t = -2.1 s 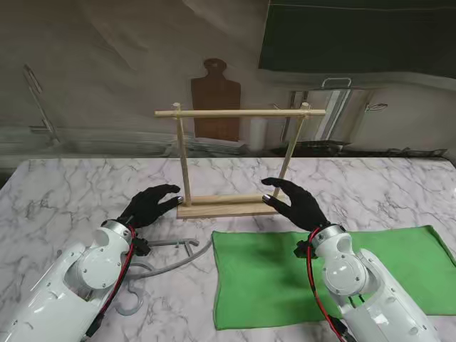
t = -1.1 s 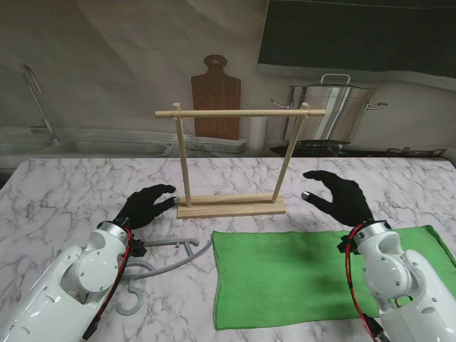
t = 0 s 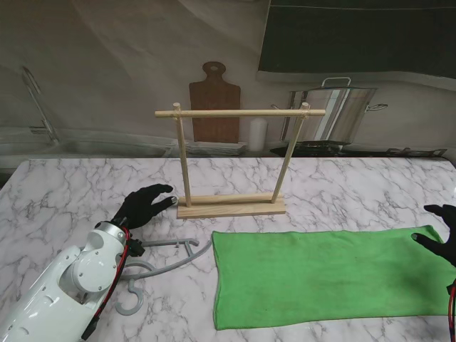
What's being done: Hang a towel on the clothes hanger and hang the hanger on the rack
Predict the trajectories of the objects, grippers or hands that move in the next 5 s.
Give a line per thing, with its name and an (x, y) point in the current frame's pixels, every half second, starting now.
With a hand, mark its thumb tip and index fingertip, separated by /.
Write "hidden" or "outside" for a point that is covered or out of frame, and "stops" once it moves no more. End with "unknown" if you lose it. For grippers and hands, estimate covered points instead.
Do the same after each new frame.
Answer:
green towel: (332, 276) (332, 276) (332, 276) (330, 276) (324, 276) (315, 275) (302, 276) (290, 275) (275, 277) (268, 279) (268, 279)
right robot hand: (413, 236)/(424, 207) (422, 258)/(425, 227) (420, 273)/(415, 243) (413, 268)/(408, 249) (405, 257)/(403, 246) (398, 244)/(397, 236) (373, 233)/(374, 225) (338, 228)/(341, 220) (291, 235)/(293, 227) (249, 253)/(250, 244) (224, 291)/(219, 271)

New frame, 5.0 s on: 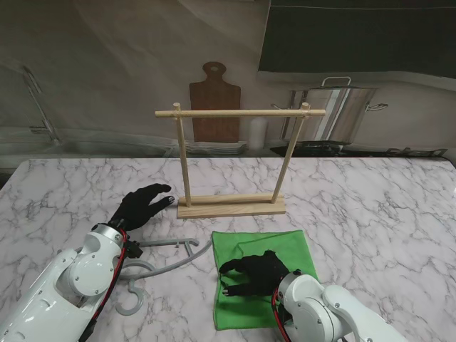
green towel: (268, 279) (268, 279) (268, 279) (268, 279) (268, 279) (268, 279) (266, 278) (262, 276) (265, 270) (278, 252) (293, 223)
right robot hand: (224, 291)/(219, 271) (224, 282)/(222, 254) (266, 266)/(256, 232) (299, 276)/(283, 238) (304, 289)/(293, 248) (303, 292)/(292, 247) (304, 288)/(291, 249) (296, 270)/(289, 249) (296, 254)/(298, 242) (306, 229)/(311, 216) (311, 200)/(315, 186)

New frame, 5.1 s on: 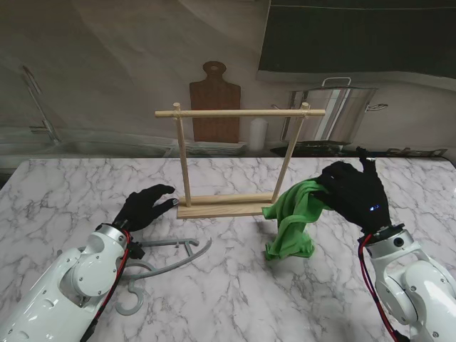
green towel: (296, 217) (302, 217) (302, 219) (302, 220) (303, 222) (303, 223) stops
gray plastic clothes hanger: (133, 265) (133, 265) (133, 265) (133, 265) (133, 265) (133, 265) (133, 265) (132, 266) (131, 263) (131, 253) (138, 246)
left robot hand: (177, 201)/(175, 190) (163, 212)/(162, 193) (132, 225)/(130, 204) (122, 242)/(119, 216) (120, 262)/(118, 225) (117, 278)/(117, 235) (115, 284)/(117, 241) (113, 287)/(119, 244) (109, 278)/(121, 246) (110, 259)/(120, 245) (123, 251)/(125, 240)
right robot hand: (312, 194)/(316, 180) (326, 196)/(330, 183) (326, 198)/(330, 185) (326, 199)/(331, 186) (327, 201)/(332, 188) (328, 203)/(333, 191) (327, 204)/(332, 192) (326, 204)/(331, 192) (327, 204)/(332, 192) (328, 205)/(333, 193) (331, 206)/(337, 194)

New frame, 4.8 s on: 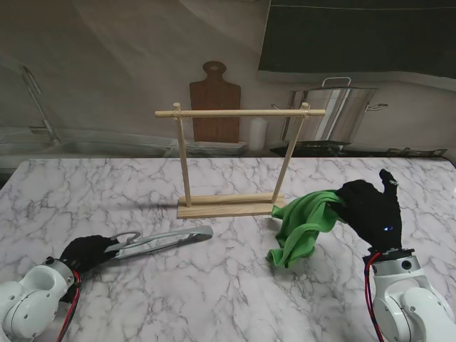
green towel: (304, 225) (309, 227) (313, 231) (308, 244) (308, 248) (308, 247) (305, 244) (299, 228) (305, 205) (316, 196) (317, 197)
gray plastic clothes hanger: (133, 247) (146, 245) (171, 237) (197, 227) (213, 228) (219, 228) (226, 228) (243, 232) (265, 237) (271, 246) (274, 252)
left robot hand: (117, 252)/(118, 242) (134, 249)/(135, 238) (162, 242)/(160, 232) (189, 234)/(185, 225) (205, 234)/(201, 225) (211, 233)/(209, 224) (216, 232)/(215, 224) (236, 236)/(233, 229) (254, 240)/(252, 233) (260, 248)/(260, 244) (261, 257)/(262, 254)
right robot hand: (329, 205)/(334, 193) (335, 208)/(340, 196) (339, 210)/(345, 198) (337, 217)/(344, 204) (338, 220)/(345, 206) (337, 220)/(344, 205) (335, 215)/(342, 200) (330, 193)/(337, 179) (335, 169)/(342, 155) (349, 156)/(354, 144) (348, 155)/(353, 143)

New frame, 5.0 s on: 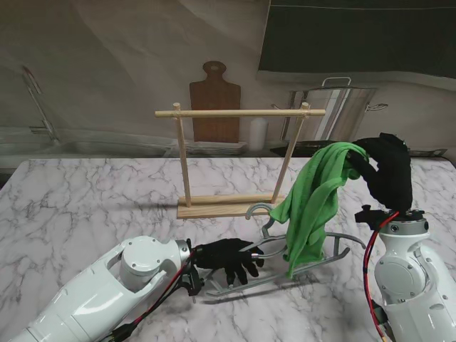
green towel: (317, 197) (301, 217) (306, 222) (303, 232) (303, 238) (304, 236) (311, 231) (299, 234) (287, 219) (284, 229) (280, 233)
gray plastic clothes hanger: (274, 252) (264, 244) (259, 239) (256, 234) (252, 230) (248, 228) (247, 229) (259, 236) (261, 232) (260, 222) (256, 210)
left robot hand: (261, 257)/(262, 254) (254, 247)/(255, 244) (249, 242)/(249, 239) (246, 237)/(246, 234) (244, 233)/(244, 231) (241, 230)/(240, 228) (239, 233)/(239, 230) (250, 239)/(250, 236) (255, 234)/(255, 232) (253, 225)/(252, 223) (248, 214)/(247, 212)
right robot hand: (348, 155)/(353, 143) (334, 192)/(341, 179) (340, 210)/(343, 194) (333, 219)/(338, 205) (334, 227)/(341, 214) (337, 226)/(345, 213) (347, 212)/(355, 201) (310, 199)/(320, 189) (301, 179)/(312, 170) (299, 201)/(310, 191) (302, 222)/(313, 210)

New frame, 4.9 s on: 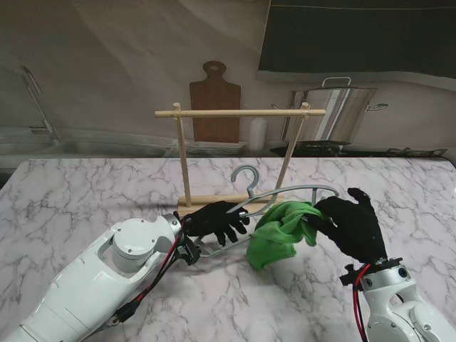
green towel: (280, 232) (278, 236) (274, 234) (272, 237) (266, 249) (261, 255) (260, 257) (260, 258) stops
gray plastic clothes hanger: (256, 212) (254, 204) (254, 202) (252, 203) (249, 220) (247, 227) (249, 229) (250, 230) stops
left robot hand: (248, 215)/(247, 213) (246, 208)/(246, 206) (244, 205)/(244, 203) (243, 207)/(243, 205) (238, 221)/(238, 218) (234, 229)/(234, 223) (235, 230)/(236, 224) (237, 231)/(238, 224) (238, 232)/(239, 225) (240, 232)/(241, 225) (241, 230)/(247, 209)
right robot hand: (303, 218)/(313, 207) (297, 240)/(308, 227) (280, 261)/(288, 241) (290, 265)/(298, 233) (324, 251)/(335, 227) (307, 241)/(308, 205) (276, 242)/(276, 211) (262, 238)/(262, 216) (255, 230)/(257, 217) stops

